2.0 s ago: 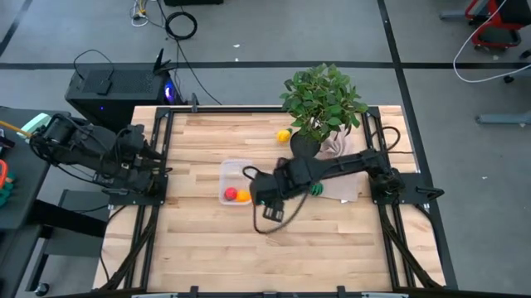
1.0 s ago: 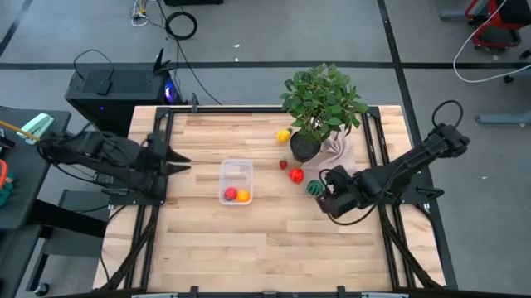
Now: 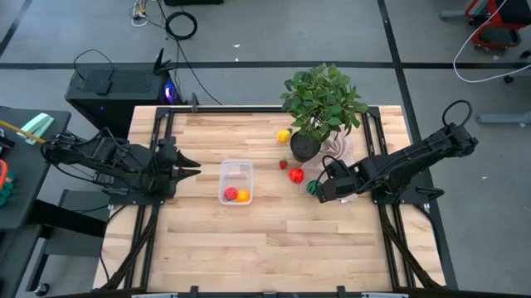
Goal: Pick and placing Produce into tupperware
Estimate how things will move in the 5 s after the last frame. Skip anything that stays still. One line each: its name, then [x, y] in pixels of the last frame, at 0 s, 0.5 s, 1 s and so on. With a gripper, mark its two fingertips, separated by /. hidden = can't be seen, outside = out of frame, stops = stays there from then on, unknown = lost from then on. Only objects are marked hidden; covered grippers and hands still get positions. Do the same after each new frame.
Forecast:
green toy watermelon: [315, 188] hidden hidden hidden hidden hidden hidden hidden hidden [276, 185] [273, 185]
robot's right gripper: [322, 193]/[335, 189] [315, 192]/[329, 189] [308, 193]/[326, 192] [307, 189]/[326, 189] [303, 188]/[323, 187] [305, 187]/[322, 187] [306, 187]/[320, 187] [305, 186]/[320, 185] [284, 186]/[298, 182] [271, 189]/[283, 181] [269, 189]/[280, 180]

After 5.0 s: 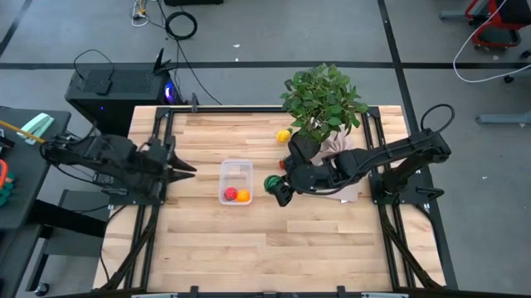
green toy watermelon: [273, 185] [263, 176] [237, 181] [226, 167] [227, 172] [231, 174] [234, 177] [237, 178] stops
robot's left gripper: [196, 170]/[195, 175] [178, 159]/[177, 163] [176, 155]/[175, 160] [177, 159]/[176, 163] [176, 156]/[176, 159] [169, 158]/[169, 160] stops
robot's right gripper: [269, 189]/[280, 180] [259, 181]/[268, 172] [230, 187]/[237, 173] [225, 175]/[230, 160] [226, 178]/[229, 163] [227, 173]/[230, 158] [234, 179]/[234, 164] [236, 186]/[237, 171] stops

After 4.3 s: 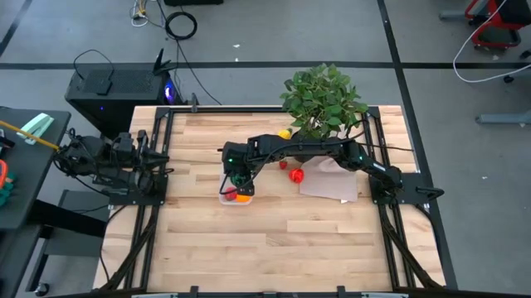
robot's left gripper: [169, 158]/[169, 160] [169, 158]/[169, 160] [169, 160]/[168, 162] [169, 157]/[169, 157] [169, 157]/[169, 158] [169, 157]/[169, 158] [170, 157]/[170, 159] [184, 164]/[184, 166] [207, 172]/[207, 173] stops
robot's right gripper: [238, 186]/[239, 171] [238, 186]/[239, 171] [238, 186]/[239, 171] [238, 186]/[239, 171] [238, 186]/[240, 169] [239, 186]/[240, 168] [245, 180]/[246, 167] [267, 190]/[268, 177] [293, 203]/[298, 190] [299, 208]/[309, 199] [294, 199]/[310, 195]

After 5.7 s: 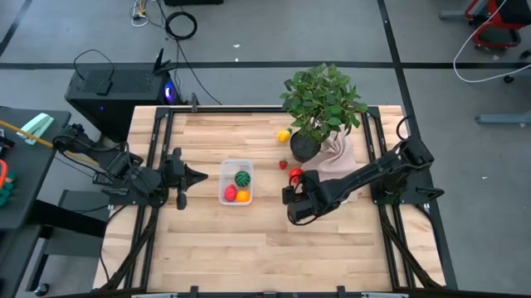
red toy bell pepper: [296, 175] [296, 175] [296, 174] [294, 174] [294, 174] [294, 175] [292, 177] [283, 188] [274, 200] [267, 206] [252, 196]
robot's left gripper: [208, 176]/[208, 176] [207, 176]/[207, 177] [207, 177]/[207, 178] [206, 178]/[206, 178] [206, 178]/[206, 179] [206, 178]/[206, 179] [206, 178]/[206, 179] [206, 179]/[206, 179] [206, 178]/[206, 179] [205, 192]/[204, 193] [200, 185]/[200, 187]
robot's right gripper: [289, 189]/[308, 186] [286, 189]/[304, 186] [284, 183]/[303, 180] [284, 182]/[303, 181] [284, 175]/[303, 174] [287, 176]/[301, 175] [287, 177]/[301, 176] [279, 187]/[293, 184] [266, 205]/[279, 196] [264, 214]/[273, 200] [250, 208]/[258, 192]

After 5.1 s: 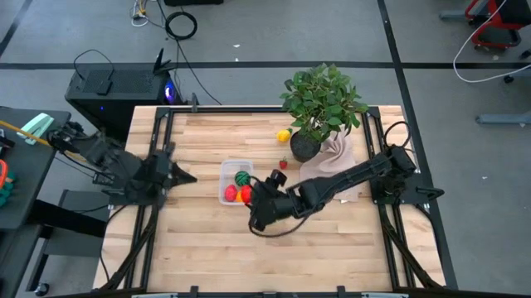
red toy bell pepper: [249, 194] [236, 180] [232, 168] [229, 164] [224, 165] [222, 168] [226, 173] [229, 175] stops
robot's left gripper: [196, 179]/[196, 180] [182, 162]/[181, 164] [166, 148]/[166, 149] [151, 147]/[151, 148] [144, 144]/[144, 145] [140, 141]/[139, 142] stops
robot's right gripper: [246, 204]/[254, 188] [235, 192]/[241, 174] [232, 179]/[237, 162] [229, 174]/[234, 157] [223, 174]/[228, 159] [221, 181]/[226, 165] [226, 181]/[231, 167] [228, 182]/[234, 168] stops

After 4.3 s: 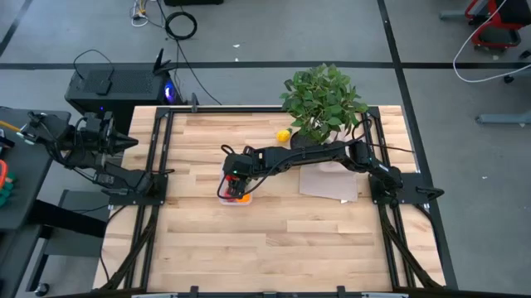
robot's left gripper: [139, 142]/[138, 143] [139, 142]/[138, 143] [139, 142]/[138, 143] [139, 142]/[138, 143] [139, 142]/[138, 143] [139, 142]/[138, 143] [143, 143]/[143, 144] [172, 150]/[172, 151] [190, 159]/[190, 160] [194, 156]/[194, 157] [196, 154]/[196, 155]
robot's right gripper: [230, 182]/[236, 168] [230, 181]/[236, 167] [229, 182]/[237, 166] [229, 186]/[236, 170] [240, 190]/[247, 174] [283, 223]/[289, 206] [294, 235]/[302, 221] [300, 249]/[306, 236] [300, 256]/[305, 243] [291, 252]/[295, 242] [295, 237]/[299, 231]

